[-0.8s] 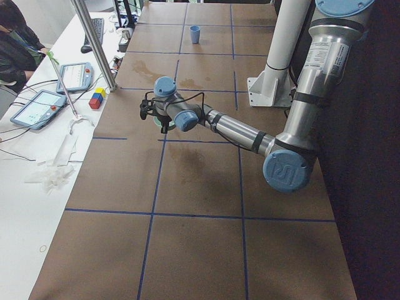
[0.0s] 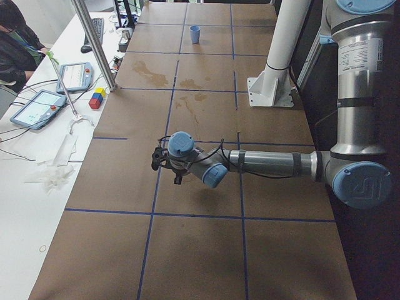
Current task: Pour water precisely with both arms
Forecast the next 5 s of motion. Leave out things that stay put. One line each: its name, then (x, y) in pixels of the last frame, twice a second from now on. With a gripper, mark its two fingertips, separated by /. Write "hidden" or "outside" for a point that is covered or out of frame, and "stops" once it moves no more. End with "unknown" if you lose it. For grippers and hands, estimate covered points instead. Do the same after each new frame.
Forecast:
robot's left gripper: (180, 175)/(180, 174) (180, 183)/(180, 182) (182, 178)/(182, 178) (185, 177)/(186, 177) (187, 179)/(187, 178) (186, 180)/(187, 177) (182, 187)/(186, 169) (172, 194)/(179, 176) (174, 206)/(181, 185) (188, 220)/(192, 197) (188, 223)/(193, 201)

